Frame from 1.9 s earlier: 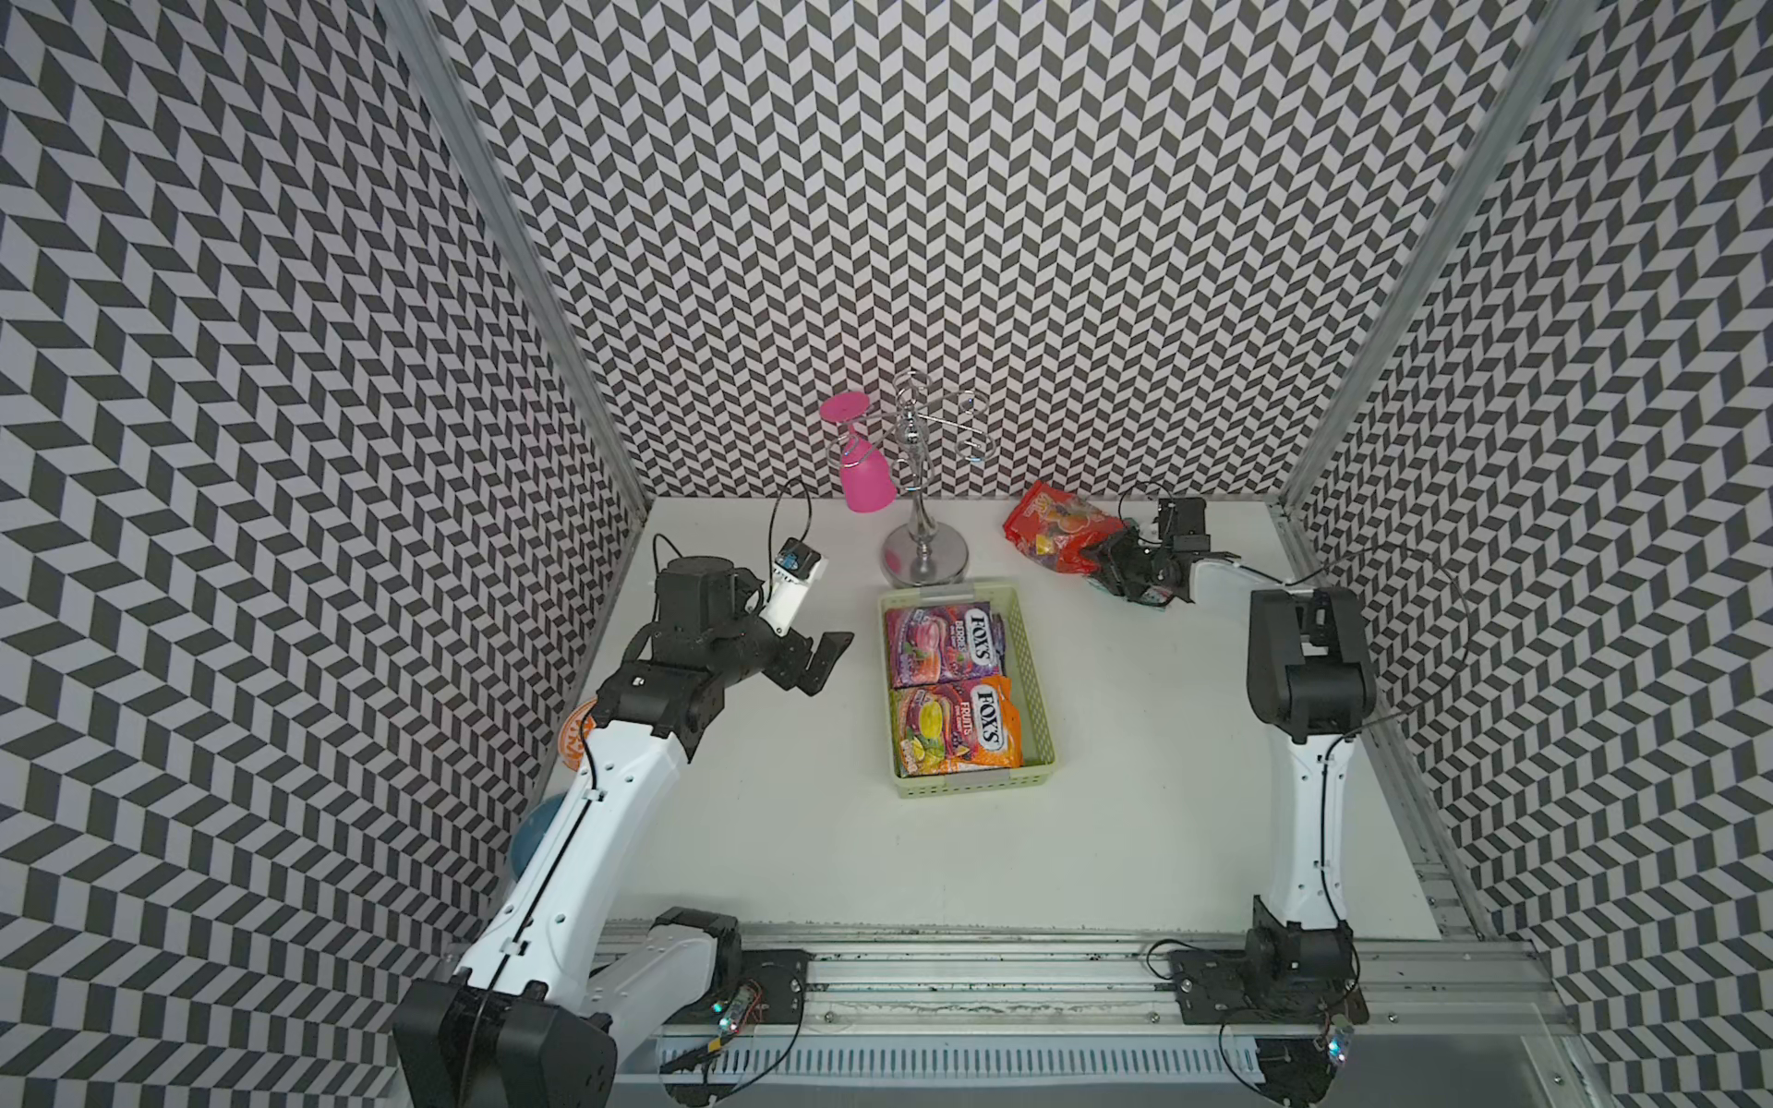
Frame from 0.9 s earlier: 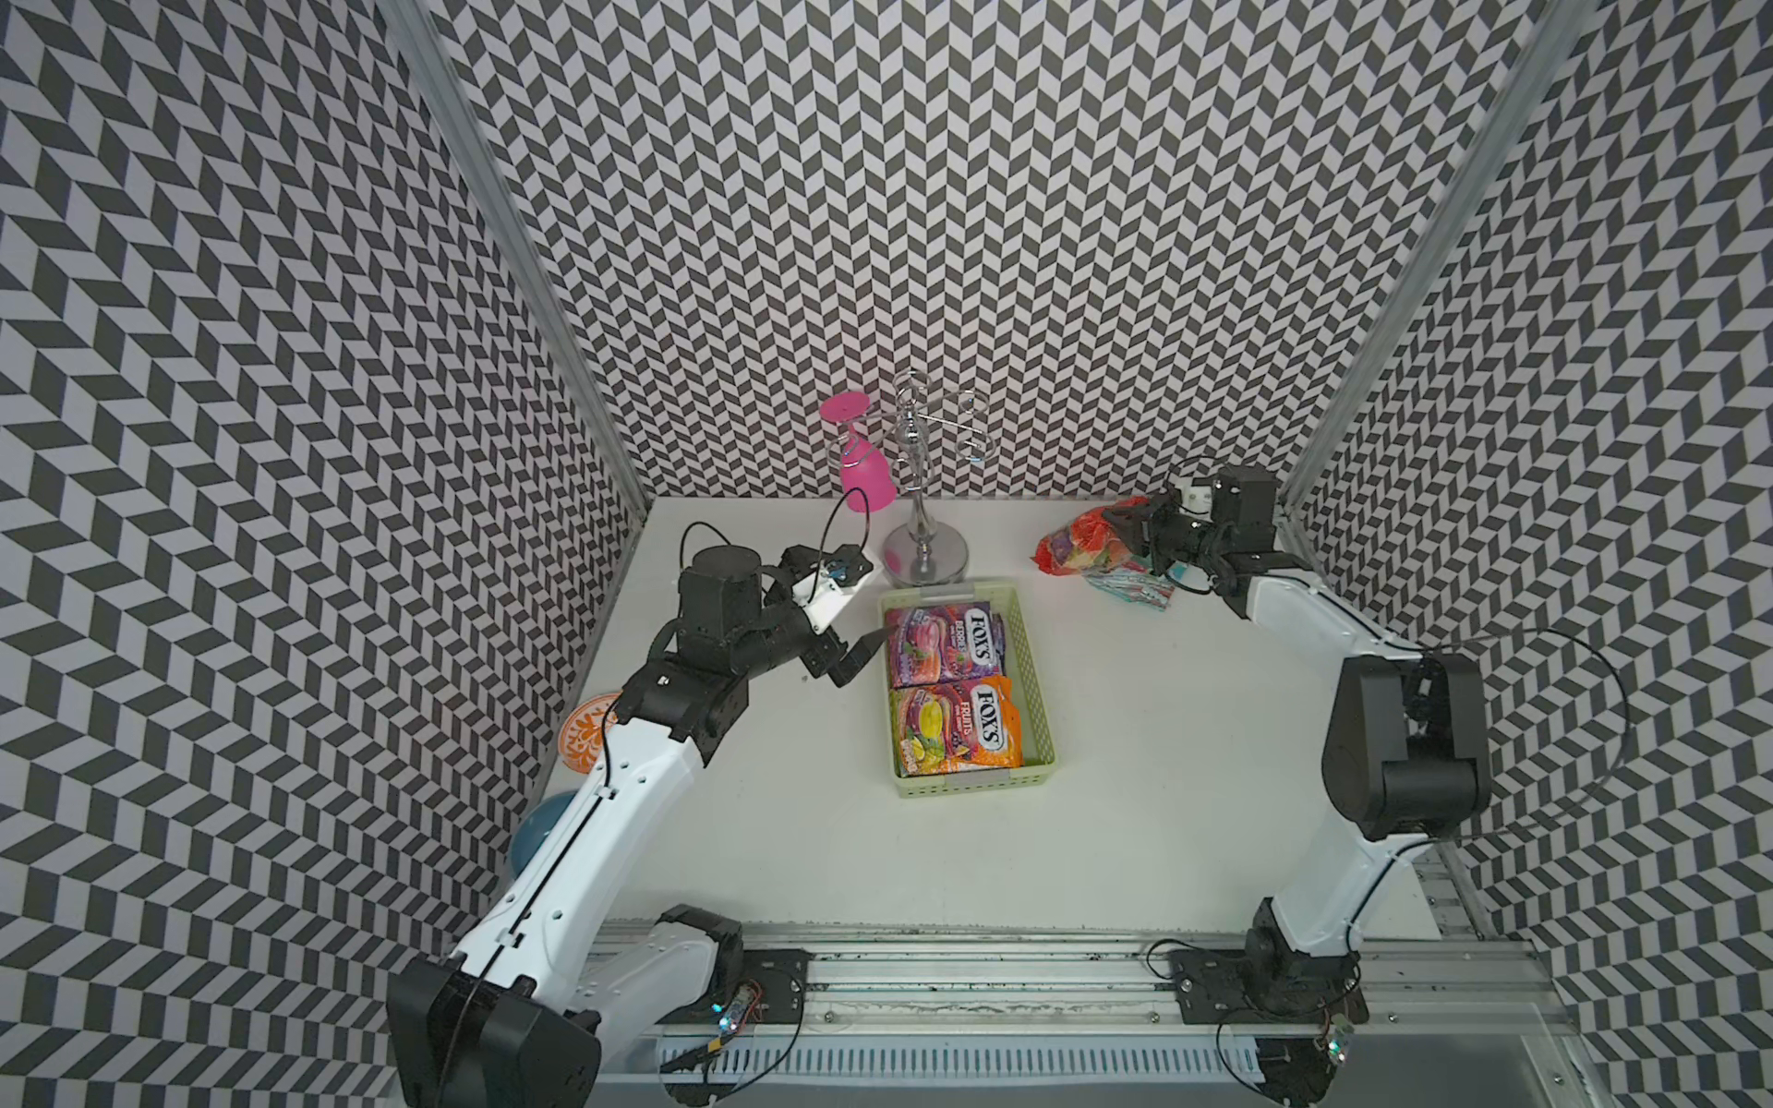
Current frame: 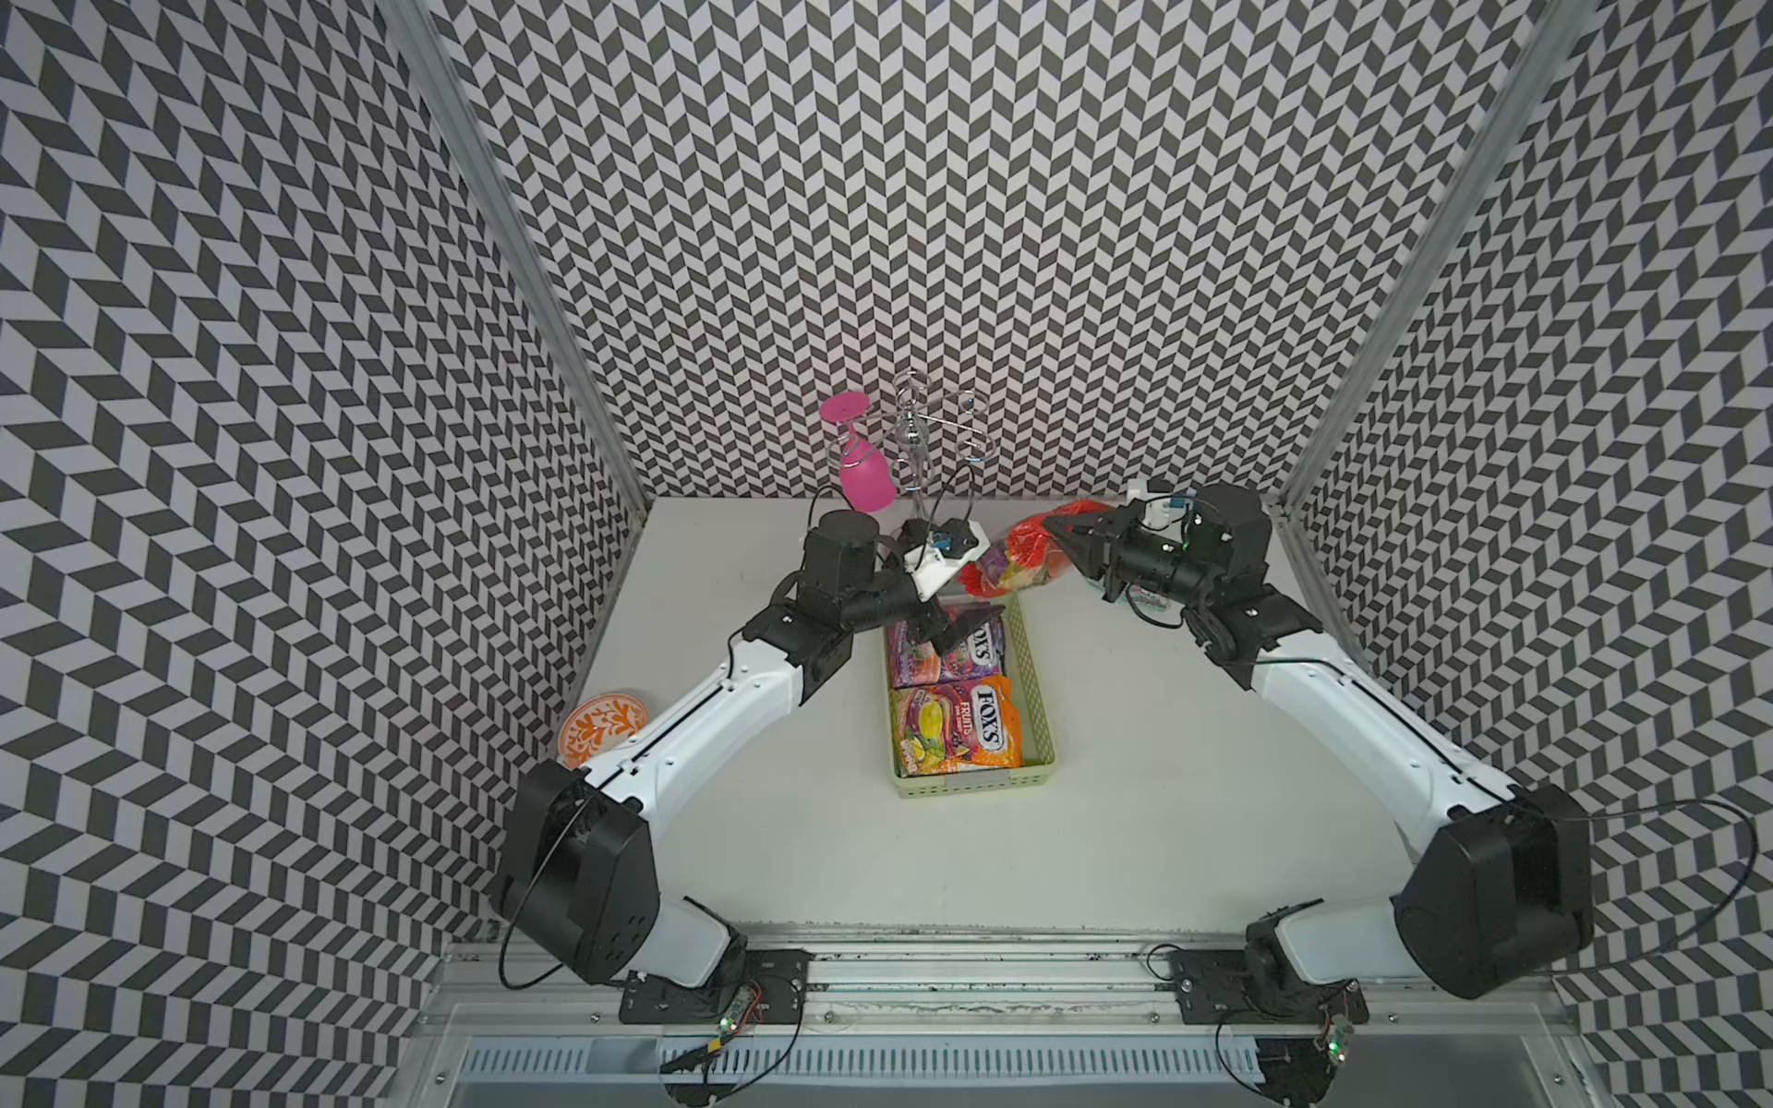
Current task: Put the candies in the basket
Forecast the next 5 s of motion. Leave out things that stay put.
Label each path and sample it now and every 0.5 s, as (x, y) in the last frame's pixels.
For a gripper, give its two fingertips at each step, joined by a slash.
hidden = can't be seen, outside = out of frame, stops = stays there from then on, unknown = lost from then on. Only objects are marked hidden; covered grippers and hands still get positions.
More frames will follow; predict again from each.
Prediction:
red candy bag: (1028, 551) (1014, 551) (1014, 548) (995, 565) (985, 600) (963, 596) (959, 614) (961, 623) (956, 634) stops
robot's left gripper: (965, 540)/(1002, 607) (976, 526)/(1013, 596) (984, 542)/(1007, 585) (981, 556)/(988, 569) (946, 592)/(951, 605) (921, 584)/(926, 596) (920, 596)/(929, 619) (933, 605)/(955, 655) (928, 617)/(952, 672) (903, 584)/(938, 643) (815, 593)/(870, 643)
robot's right gripper: (1046, 520)/(1046, 523) (1020, 531)/(1021, 534) (1014, 530)/(1014, 533) (1031, 537)/(1031, 554) (1159, 526)/(1170, 557) (1155, 604)/(1203, 622) (1151, 613)/(1206, 624) (1150, 613)/(1207, 621) (1149, 613)/(1206, 622) (1144, 597)/(1201, 609) (1106, 567)/(1167, 567)

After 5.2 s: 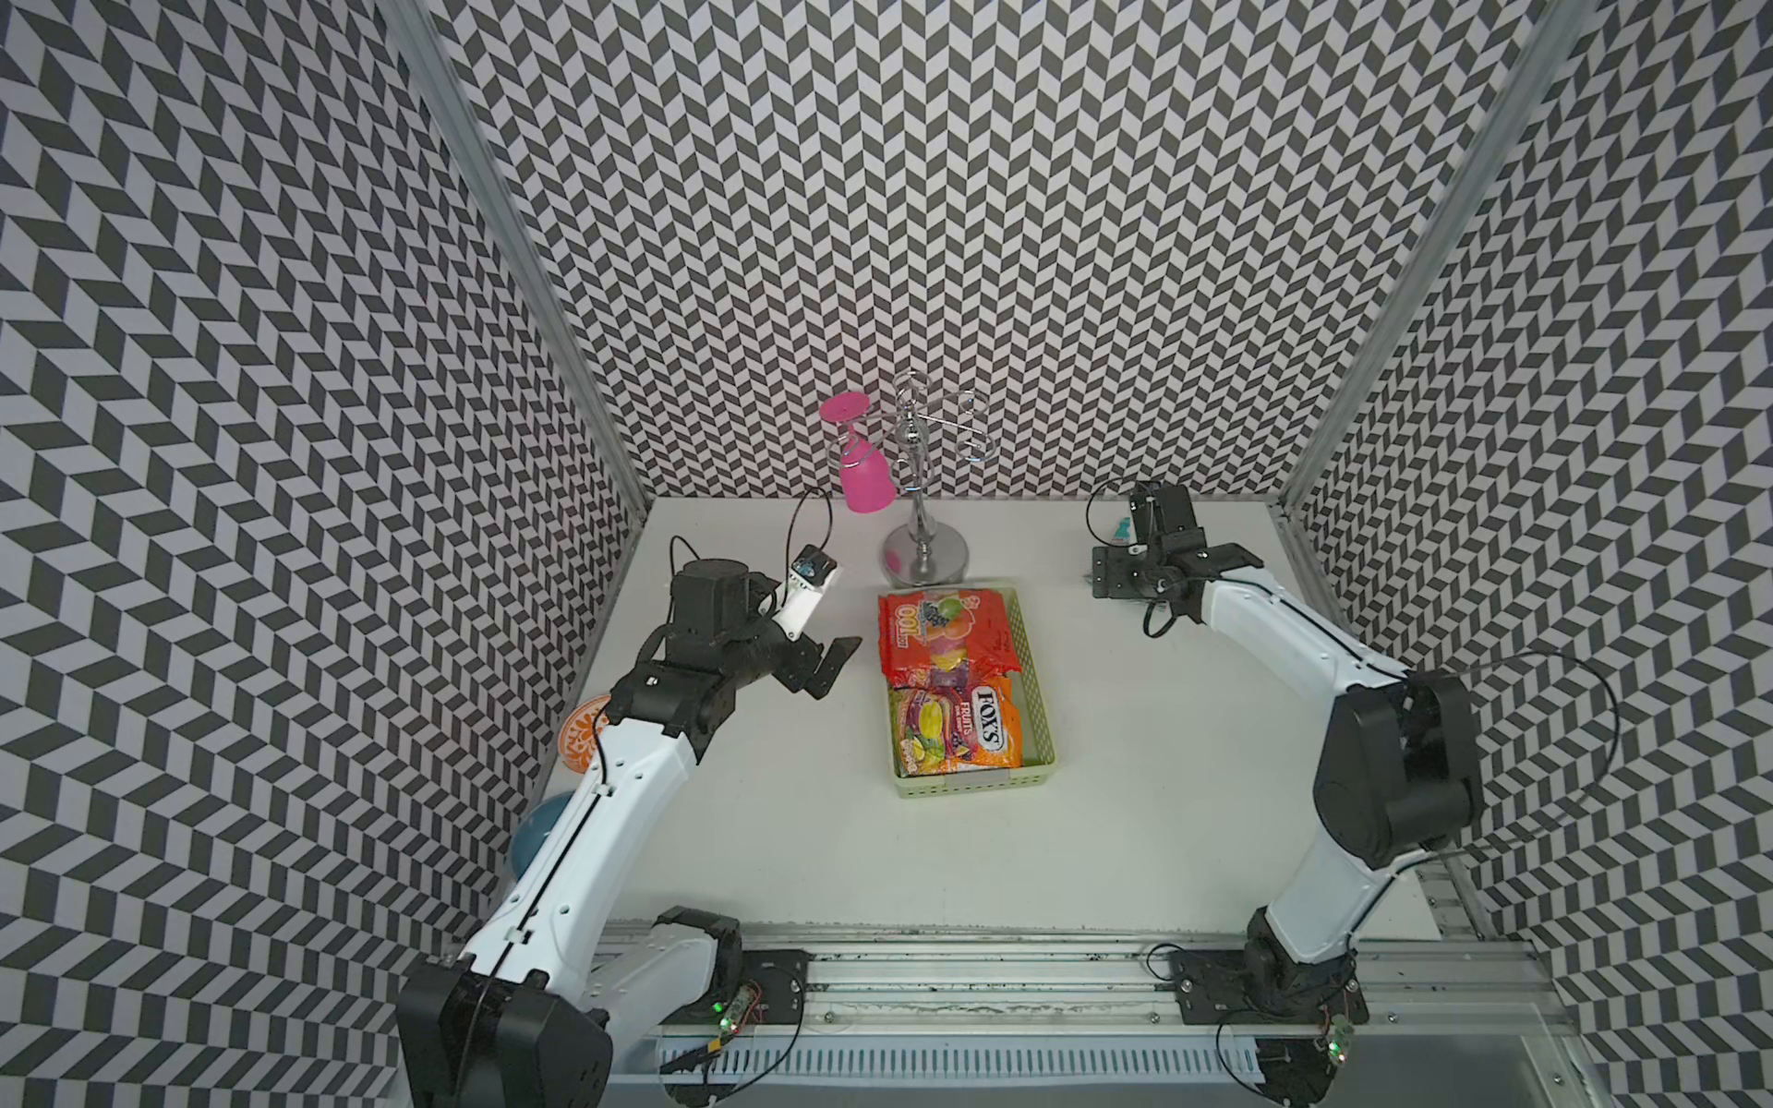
teal candy bag: (1139, 562) (1139, 562) (1136, 560) (1134, 558) (1139, 559) (1118, 553) (1038, 641) (976, 706) (965, 729) stops
robot's left gripper: (802, 594)/(859, 642) (787, 589)/(847, 633) (781, 587)/(841, 629) (775, 588)/(837, 628) (772, 588)/(834, 628) stops
robot's right gripper: (1103, 568)/(1162, 569) (1143, 542)/(1192, 566) (1162, 559)/(1191, 588) (1158, 573)/(1160, 575) (1168, 556)/(1169, 559) (1161, 532)/(1162, 536) (1079, 650)/(1079, 654) (1011, 711)/(1011, 716) (987, 706)/(988, 720) (973, 730)/(977, 764) (990, 616)/(1033, 639)

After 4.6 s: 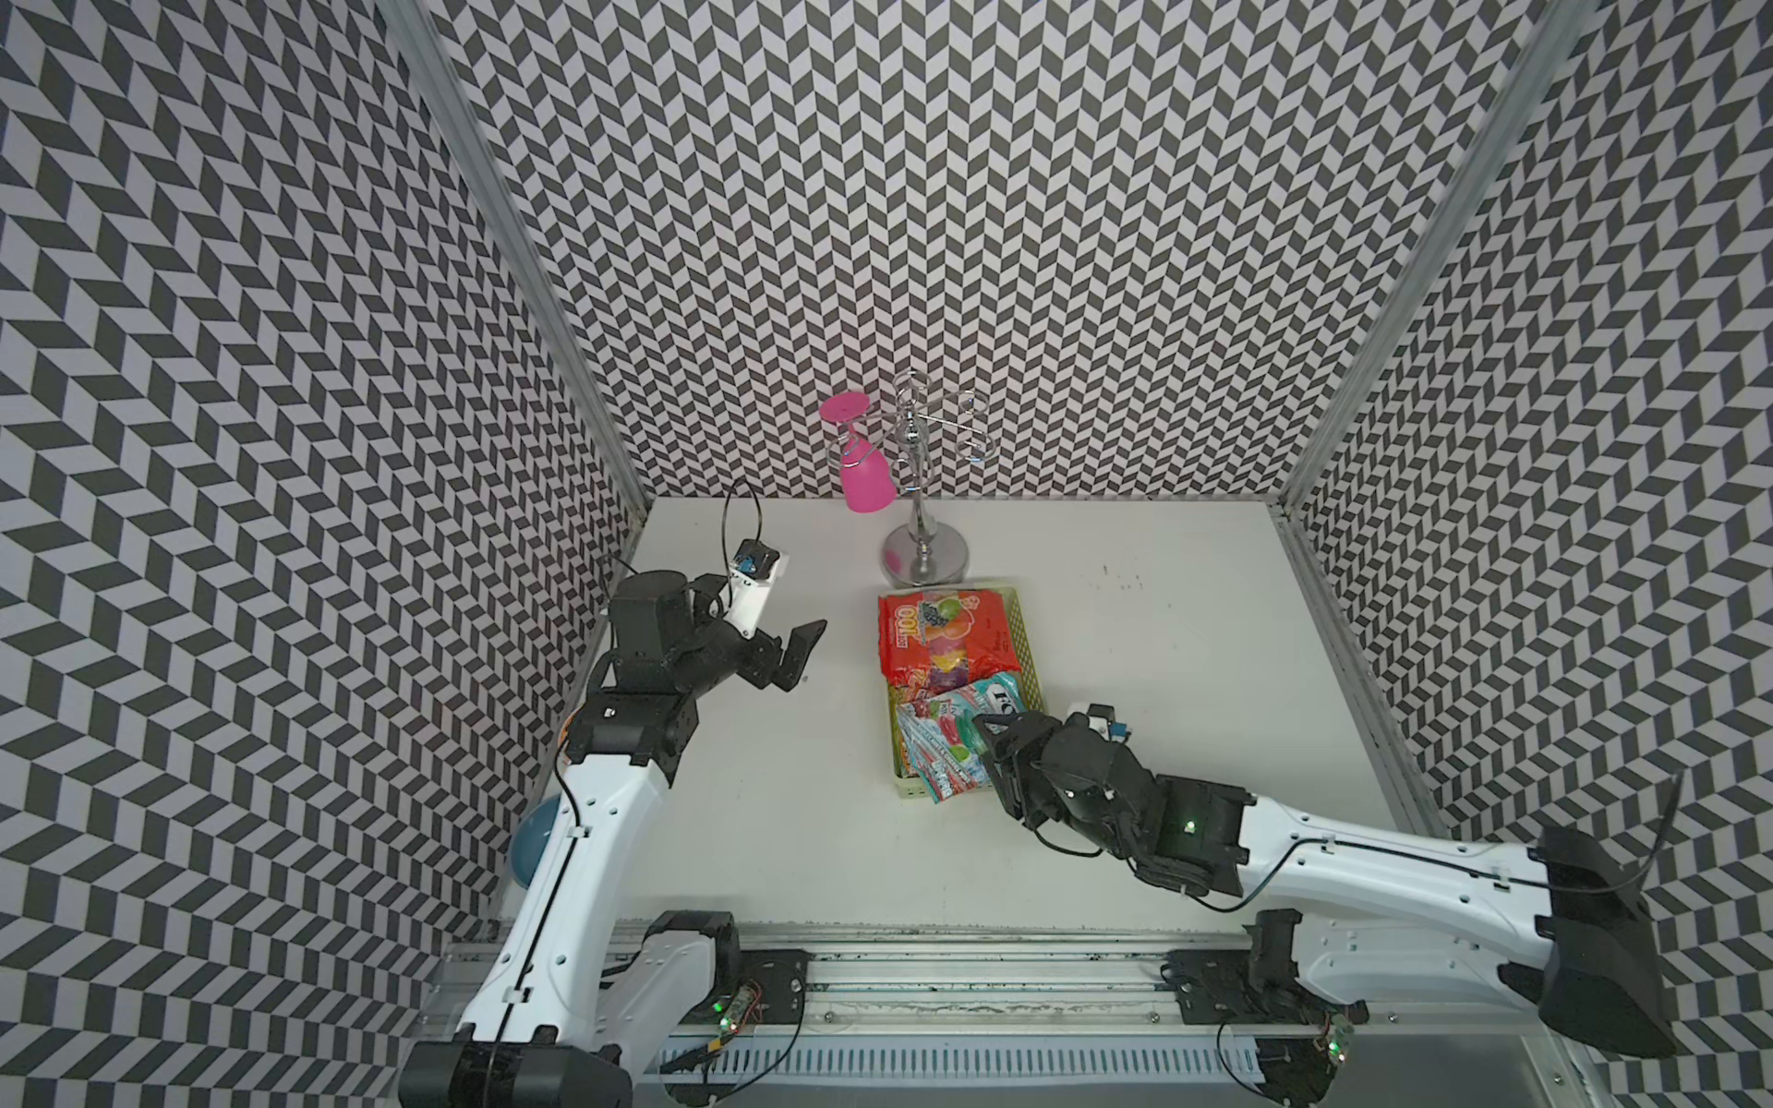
robot's left gripper: (759, 584)/(823, 624) (756, 586)/(820, 625) (752, 592)/(815, 629) (754, 592)/(816, 629) (754, 592)/(817, 629) (756, 592)/(819, 630) (744, 589)/(810, 621) (730, 576)/(801, 598) stops
robot's right gripper: (978, 716)/(985, 752) (983, 631)/(1045, 629) (991, 763)/(1029, 691) (992, 799)/(990, 723) (970, 773)/(964, 717) (949, 763)/(943, 714) (973, 741)/(974, 666) (1008, 771)/(1021, 685) (1003, 787)/(1012, 714) (990, 756)/(997, 702) (1002, 782)/(1006, 698)

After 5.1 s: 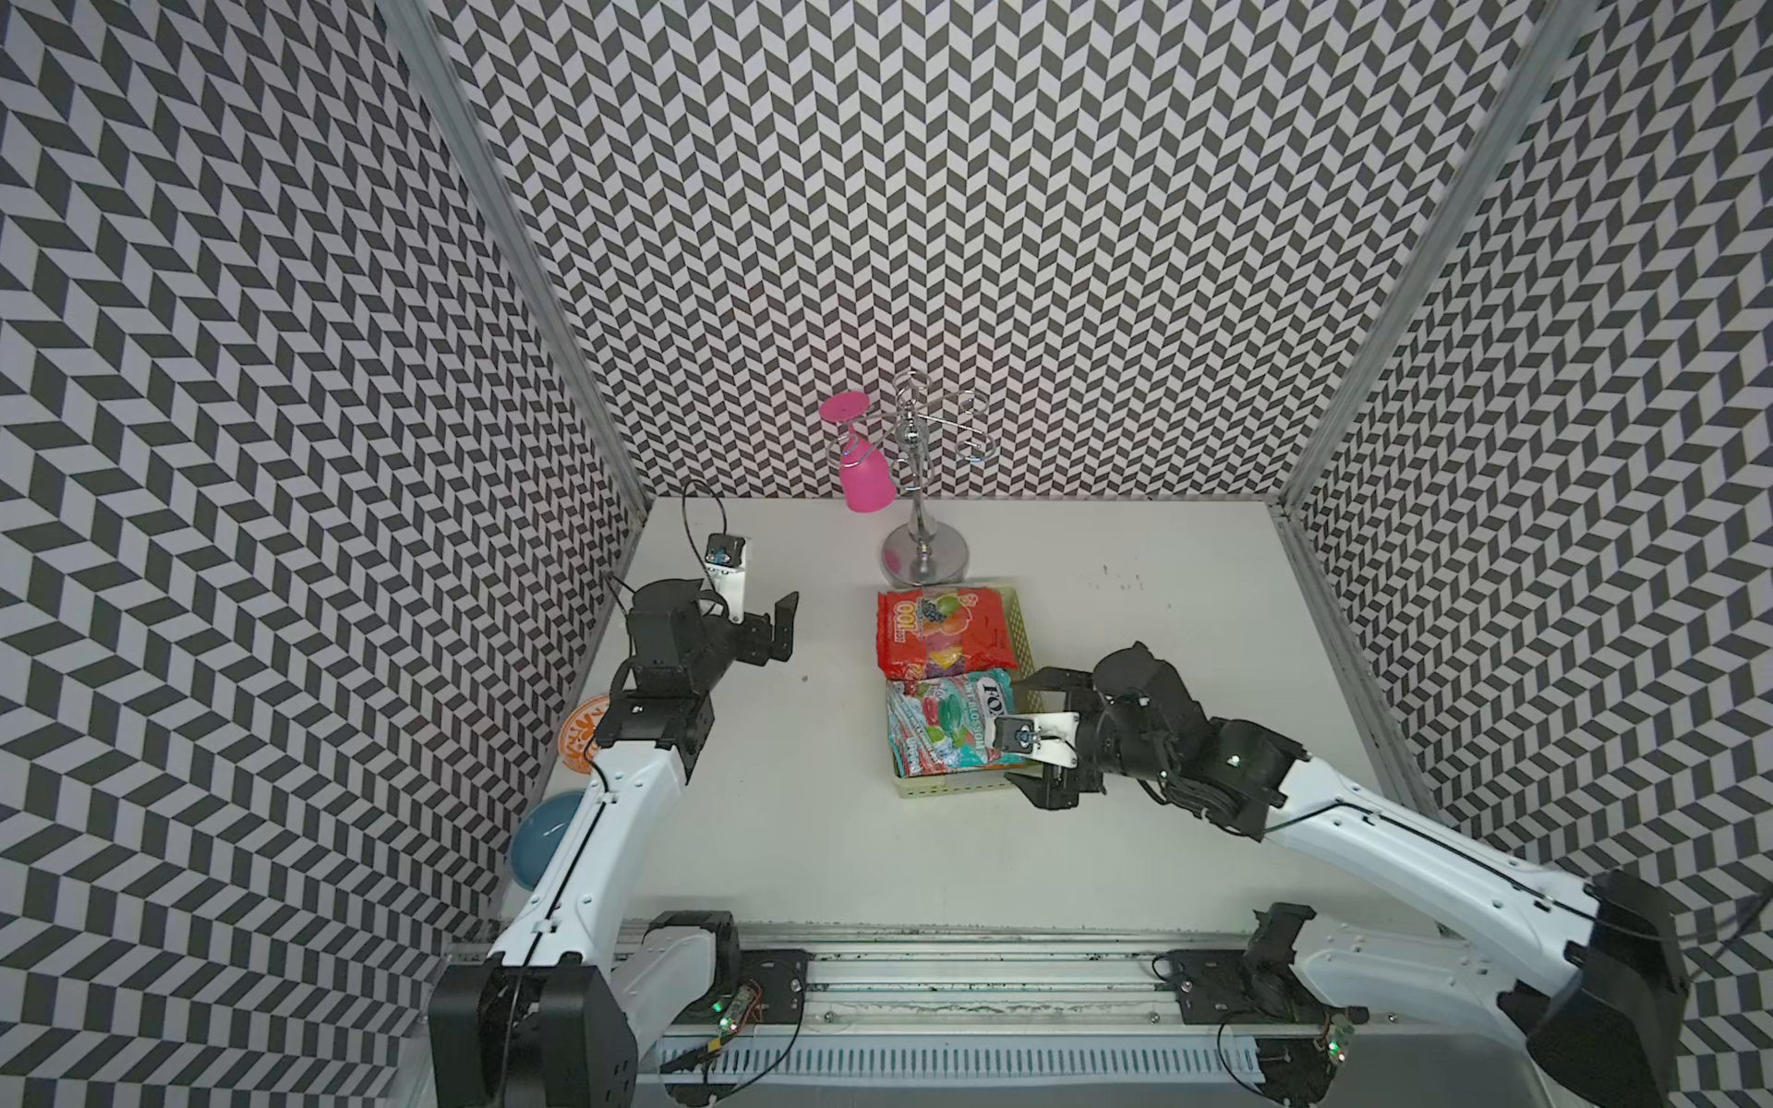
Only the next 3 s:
robot's left gripper: (723, 581)/(795, 597) (737, 625)/(803, 635) (738, 627)/(804, 637) (726, 630)/(793, 635) stops
robot's right gripper: (1008, 772)/(1016, 687) (1069, 645)/(1131, 593) (1162, 641)/(1239, 642) (1193, 644)/(1270, 658) (1177, 646)/(1252, 654) stops

